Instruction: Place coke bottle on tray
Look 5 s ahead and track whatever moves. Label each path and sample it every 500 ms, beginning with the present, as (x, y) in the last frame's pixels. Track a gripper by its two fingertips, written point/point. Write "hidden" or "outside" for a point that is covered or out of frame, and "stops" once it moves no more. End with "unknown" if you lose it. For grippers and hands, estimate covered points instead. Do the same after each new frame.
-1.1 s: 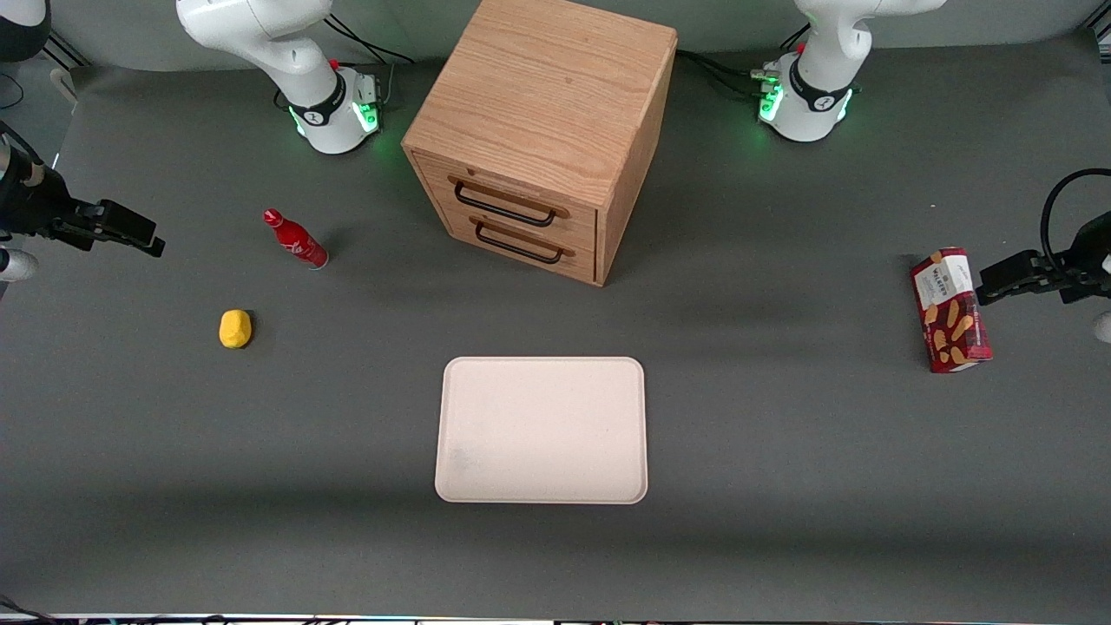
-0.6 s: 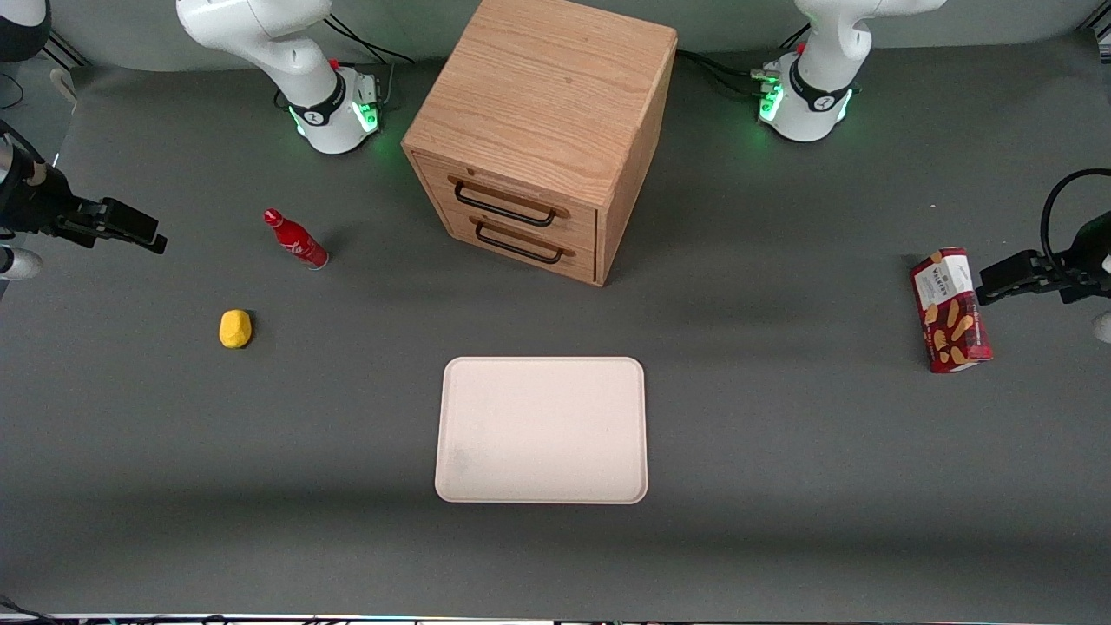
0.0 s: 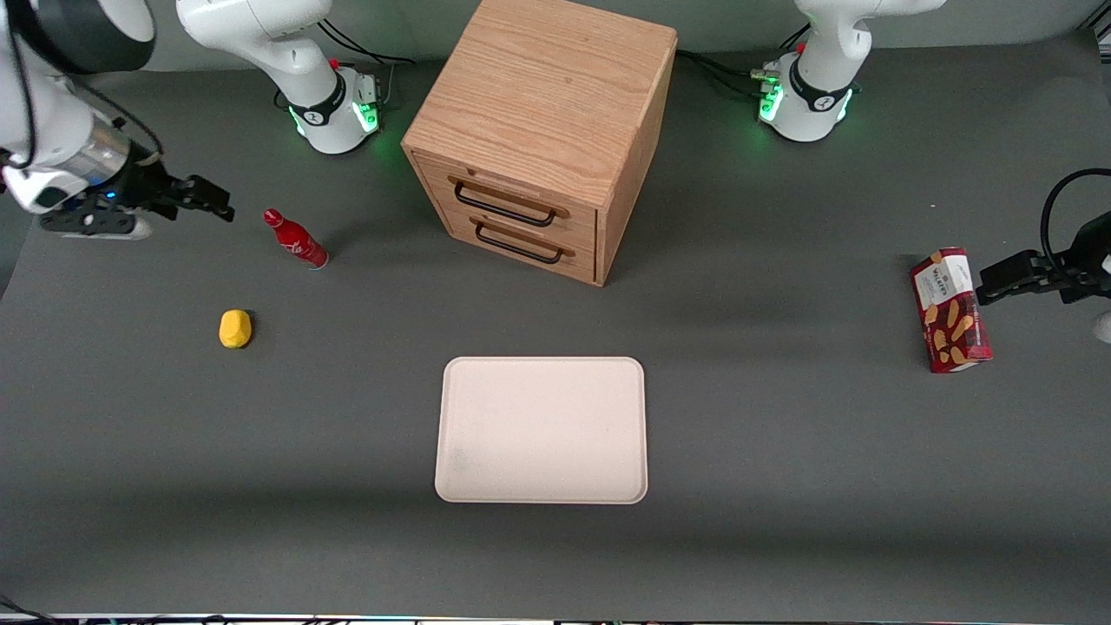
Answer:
red coke bottle: (297, 240) (297, 240) (297, 240) (297, 240) (297, 240) (299, 241) (290, 244) (256, 251) (233, 267) (274, 310) (341, 362)
gripper: (178, 216)/(230, 217) (236, 218)/(283, 216) (255, 223)/(299, 221) (254, 223)/(297, 223) (258, 222)/(300, 221) (275, 224)/(289, 224) (268, 225)/(283, 225) (226, 228)/(244, 228) (190, 237)/(211, 236) (218, 270)/(243, 267) (333, 367)/(357, 361)

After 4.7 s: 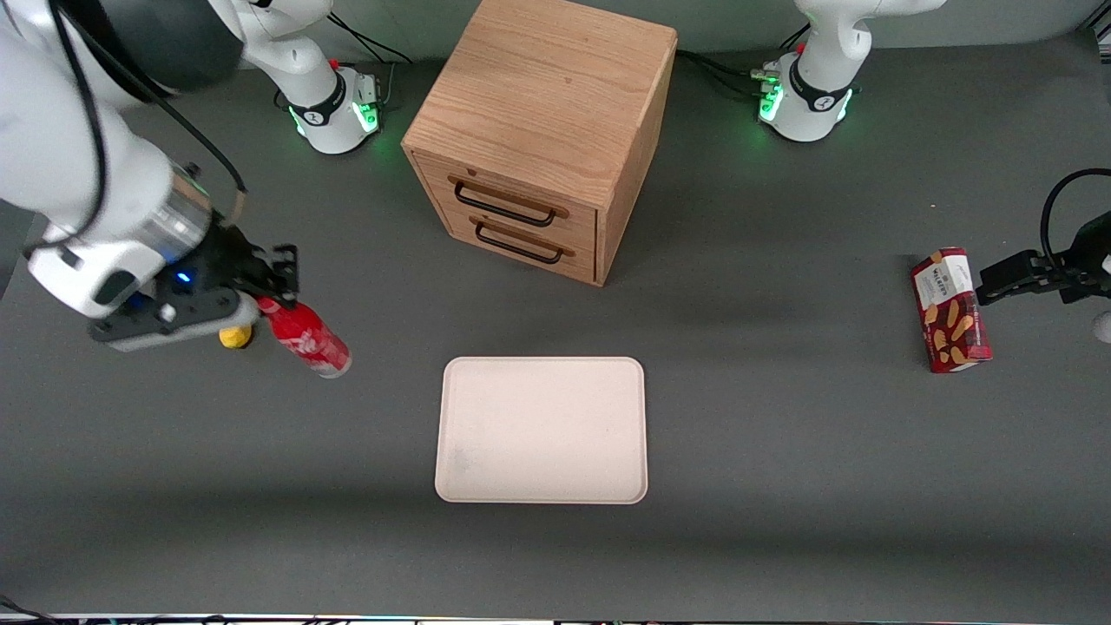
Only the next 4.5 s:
red coke bottle: (307, 335) (368, 384) (428, 432) (461, 463) (459, 462) (456, 469) stops
gripper: (267, 310)/(292, 305) (378, 403)/(400, 396) (424, 434)/(444, 428) (438, 448)/(456, 443) (437, 448)/(455, 444) (428, 447)/(454, 443) (415, 452)/(468, 447) (377, 447)/(433, 444) (225, 345)/(286, 350) (140, 242)/(201, 247)

